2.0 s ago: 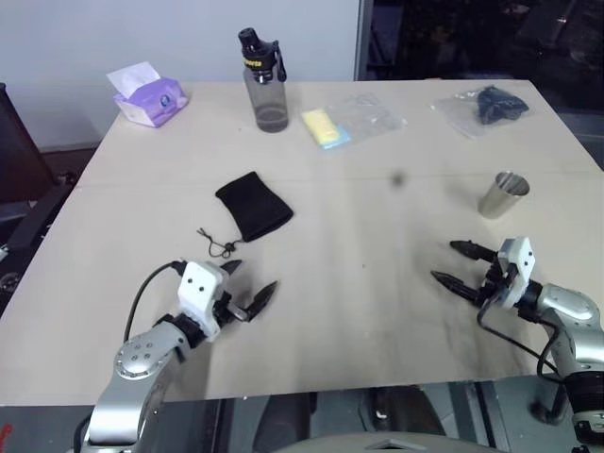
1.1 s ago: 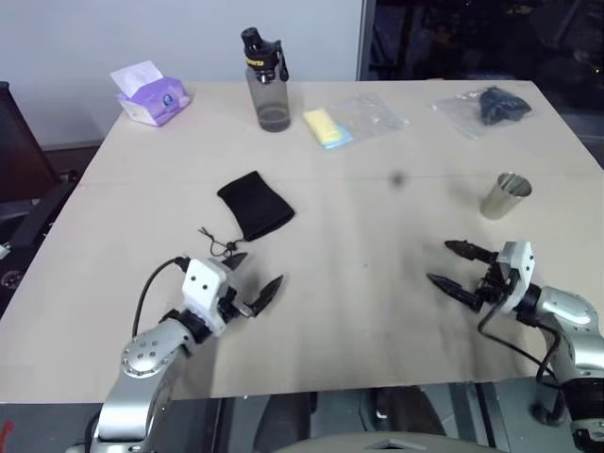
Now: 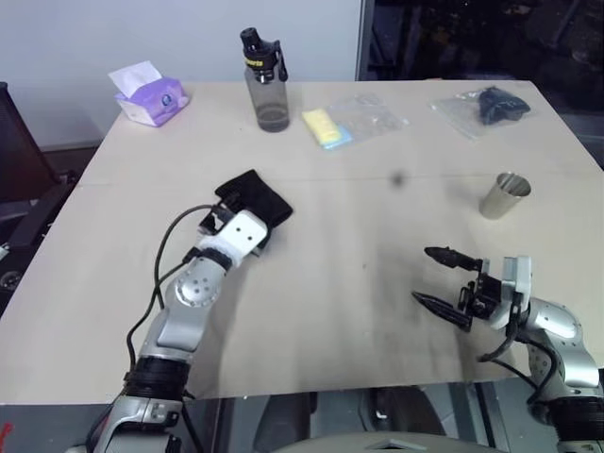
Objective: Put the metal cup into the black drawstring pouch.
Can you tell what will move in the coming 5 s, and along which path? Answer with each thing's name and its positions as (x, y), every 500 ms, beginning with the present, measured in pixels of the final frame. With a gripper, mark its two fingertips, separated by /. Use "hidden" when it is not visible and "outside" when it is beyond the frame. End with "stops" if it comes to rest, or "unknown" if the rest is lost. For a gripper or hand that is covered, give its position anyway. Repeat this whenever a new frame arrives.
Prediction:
black drawstring pouch: (254, 205) (248, 194) (258, 182) (268, 176) (279, 170) (290, 176) (311, 176) (317, 176) (318, 144) (314, 144) (314, 149)
metal cup: (504, 195) (504, 195) (504, 195) (505, 196) (507, 198) (465, 194) (360, 177) (347, 186) (345, 169) (341, 162) (335, 165)
left gripper: (238, 193)/(271, 225) (240, 201)/(251, 208) (253, 179)/(261, 185) (267, 169)/(274, 175) (284, 162)/(288, 169) (298, 165)/(302, 171) (324, 163)/(327, 170) (327, 163)/(330, 170) (343, 160)/(346, 165) (343, 158)/(347, 162) (344, 157)/(350, 161)
right gripper: (411, 293)/(424, 249) (412, 285)/(428, 243) (451, 218)/(488, 181) (476, 207)/(516, 177) (481, 217)/(512, 192) (453, 204)/(471, 189) (346, 194)/(361, 181) (334, 199)/(348, 186) (333, 193)/(345, 182) (329, 185)/(341, 175) (323, 191)/(332, 183)

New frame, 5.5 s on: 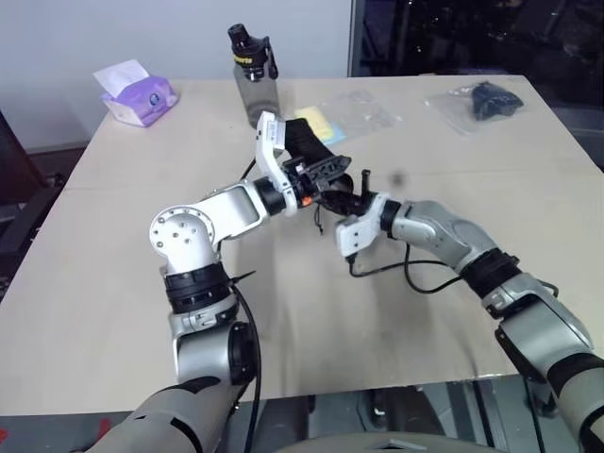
black drawstring pouch: (314, 153) (315, 144) (316, 142) (314, 143) (314, 156) (314, 179) (330, 187) (335, 188) (330, 186) (331, 187) (323, 187)
metal cup: (329, 169) hidden hidden (338, 144) hidden (340, 184) (343, 192) (346, 191) (341, 189) (343, 189) (327, 183)
left gripper: (345, 156)/(352, 160) (344, 158)/(350, 164) (345, 158)/(350, 162) (349, 152)/(355, 157) (354, 154)/(361, 159) (336, 163)/(342, 168) (336, 165)/(342, 171) (337, 164)/(343, 170) (335, 163)/(341, 169) (336, 165)/(342, 170) (328, 152)/(334, 156)
right gripper: (316, 198)/(324, 192) (335, 175)/(344, 166) (352, 157)/(361, 145) (345, 164)/(357, 153) (328, 189)/(340, 179) (329, 226)/(363, 171) (353, 232)/(373, 195) (337, 257)/(359, 228) (323, 237)/(337, 221) (338, 212)/(342, 208) (378, 175)/(381, 169)

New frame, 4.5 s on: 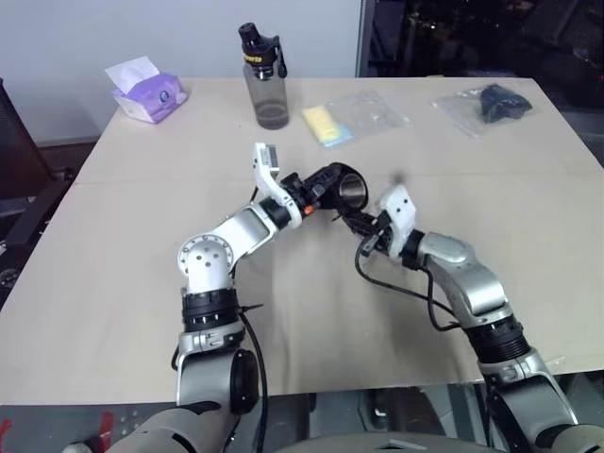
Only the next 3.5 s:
black drawstring pouch: (331, 187) (323, 187) (335, 187) (347, 186) (351, 185) (342, 177) (356, 171) (384, 171)
metal cup: (343, 189) (327, 183) hidden hidden hidden hidden hidden hidden
left gripper: (336, 165)/(342, 170) (328, 152)/(334, 156) (334, 142)/(346, 150) (339, 132)/(358, 145) (343, 123)/(367, 140) (350, 123)/(358, 127) (341, 127)/(354, 133) (331, 141)/(353, 150)
right gripper: (338, 212)/(342, 208) (378, 175)/(381, 169) (369, 145)/(372, 138) (360, 115)/(364, 107) (347, 93)/(351, 85) (377, 58)/(382, 54) (450, 0)/(457, 0) (477, 0)/(483, 0)

